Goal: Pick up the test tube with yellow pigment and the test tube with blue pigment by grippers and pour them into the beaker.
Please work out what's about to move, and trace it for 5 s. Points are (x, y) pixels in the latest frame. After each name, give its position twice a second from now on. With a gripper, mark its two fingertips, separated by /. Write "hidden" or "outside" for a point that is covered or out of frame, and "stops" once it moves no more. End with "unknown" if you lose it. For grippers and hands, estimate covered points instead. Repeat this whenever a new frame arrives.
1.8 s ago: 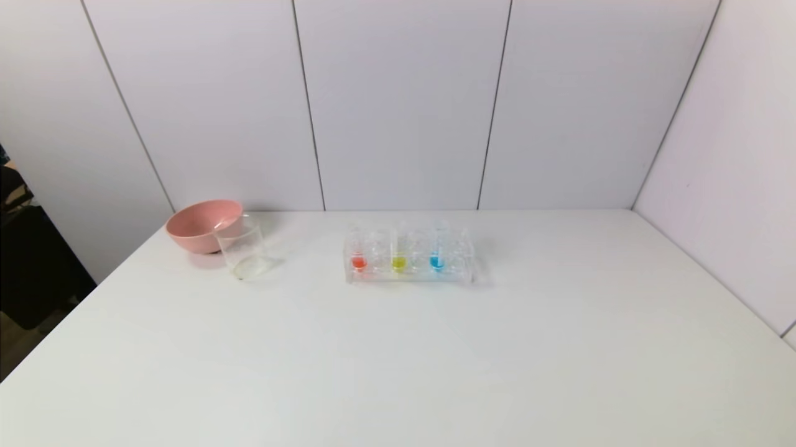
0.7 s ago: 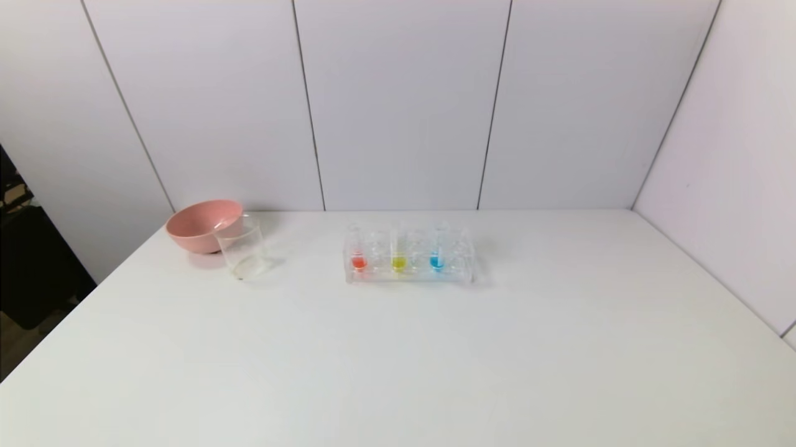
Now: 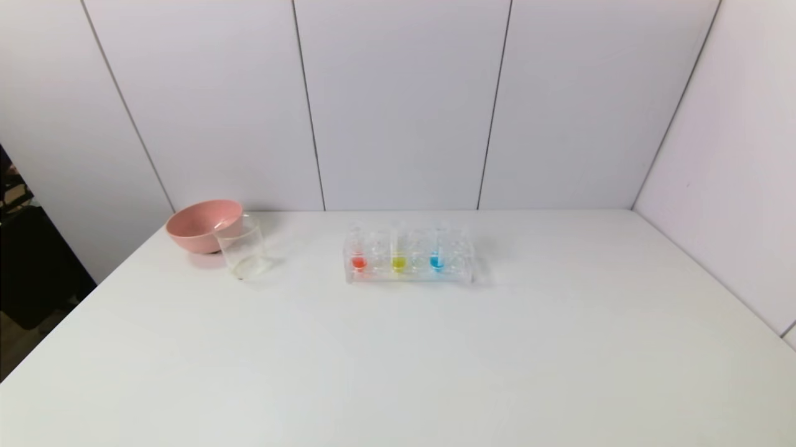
robot's left gripper: outside outside outside outside outside/(67, 238) (124, 171)/(192, 167) (216, 173)/(285, 167) (283, 197)/(356, 200) (327, 213)/(395, 215) (355, 238)/(417, 243) (360, 236)/(418, 242)

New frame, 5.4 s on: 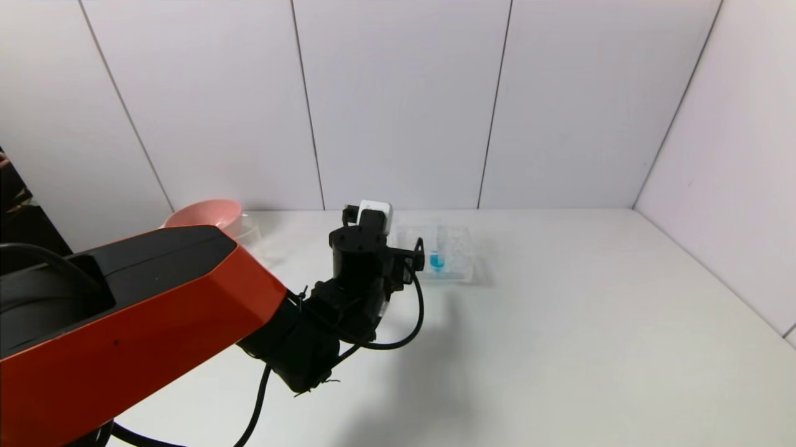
test tube with yellow pigment: (398, 246) (398, 246) (398, 246) (398, 246) (398, 246) (398, 246) hidden hidden hidden (386, 174) (344, 155)
robot's left gripper: (363, 230)/(418, 236) (365, 228)/(418, 233) (362, 224)/(414, 228) (360, 223)/(410, 227) (364, 225)/(403, 227) (378, 227)/(390, 228) (377, 226)/(389, 226) (376, 217)/(388, 217) (376, 195)/(389, 196) (381, 166)/(396, 167) (342, 132)/(359, 133)

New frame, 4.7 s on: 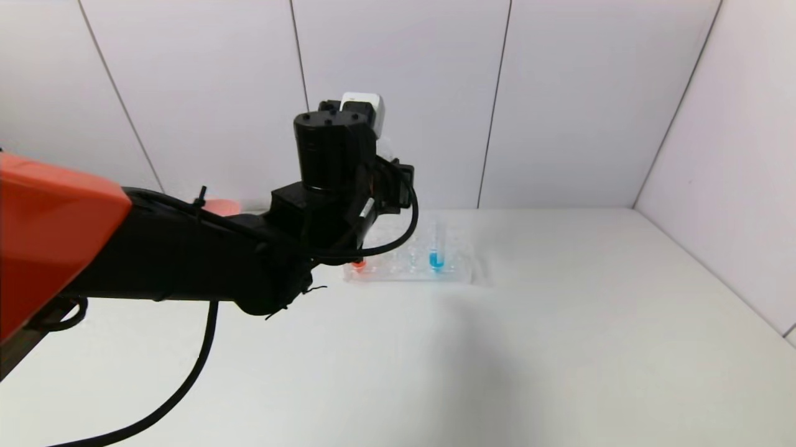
test tube with yellow pigment: (386, 174) (305, 141) (194, 139) (182, 161) (170, 183) (162, 189) (157, 186) (152, 184) (151, 188) (151, 196) (151, 205)
robot's left gripper: (376, 152)/(392, 153) (292, 119)/(308, 119) (175, 120)/(191, 119) (139, 142)/(154, 142) (155, 171)/(168, 177) (155, 167)/(166, 175) (155, 163)/(166, 171) (149, 162)/(160, 170) (151, 169)/(162, 176) (147, 186)/(155, 195) (157, 187)/(161, 198)

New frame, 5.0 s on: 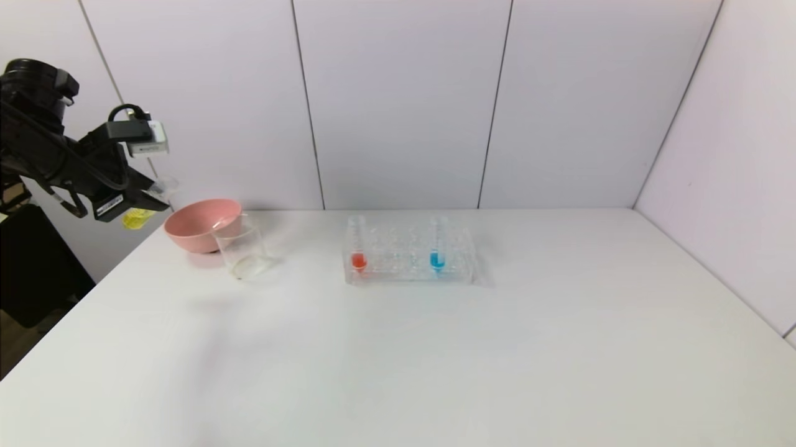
test tube with yellow pigment: (151, 205) (161, 208) (172, 211) (181, 209) (187, 210) (191, 212) (195, 213) stops
robot's left gripper: (157, 187)/(161, 198) (163, 197)/(165, 208) (178, 198)/(179, 210) (186, 194)/(186, 205) (190, 197)/(190, 209) (192, 199)/(192, 211) (197, 200)/(196, 212) stops

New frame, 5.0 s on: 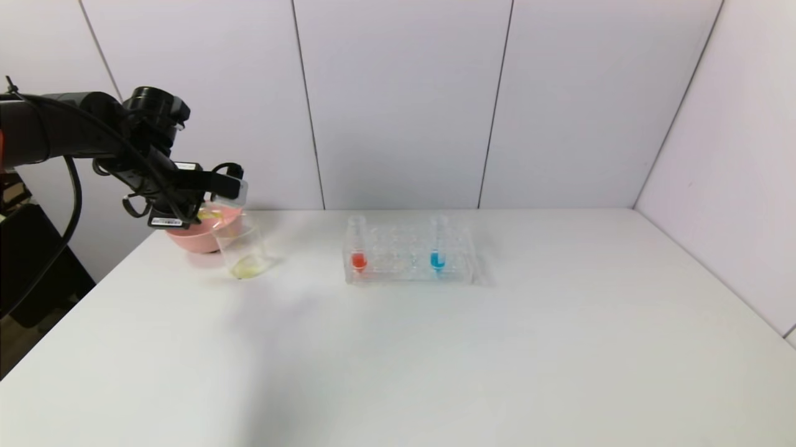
test tube with yellow pigment: (201, 214) (203, 214) (204, 214) (204, 214) (205, 216) (206, 216) (206, 214) (204, 201) (200, 175) (195, 154) (191, 182)
robot's left gripper: (200, 200)/(198, 211) (201, 200)/(199, 212) (200, 200)/(197, 212) (199, 200)/(197, 212) (195, 202)/(192, 213) (194, 203)/(190, 215) (196, 203)/(192, 214) (200, 197)/(204, 208) (197, 139)/(207, 143) (181, 136)/(192, 138) (182, 167)/(192, 167)

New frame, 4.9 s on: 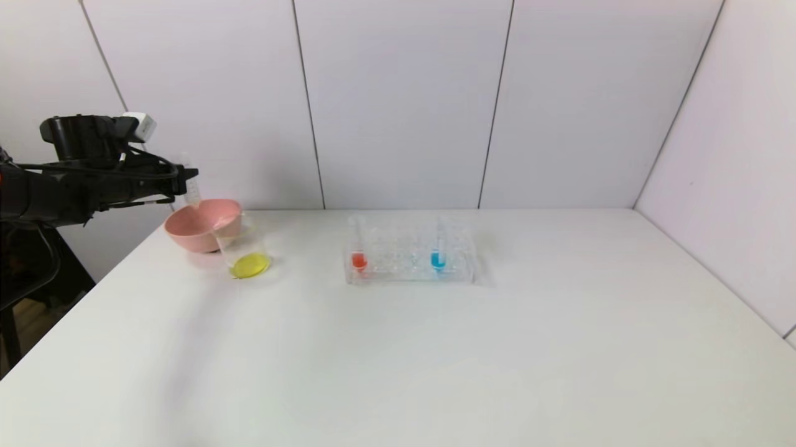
test tube with yellow pigment: (190, 180) (193, 193) (203, 214) (206, 221) (210, 228) (210, 228) hidden hidden hidden (208, 228) (208, 228)
robot's left gripper: (181, 164)/(192, 164) (184, 175)/(195, 175) (171, 172)/(207, 174) (164, 156)/(209, 159) (168, 129)/(219, 128) (177, 100)/(240, 98) (192, 121)/(264, 120) (237, 137)/(314, 133) (284, 169)/(362, 165) (326, 195)/(399, 192) (373, 219)/(442, 220)

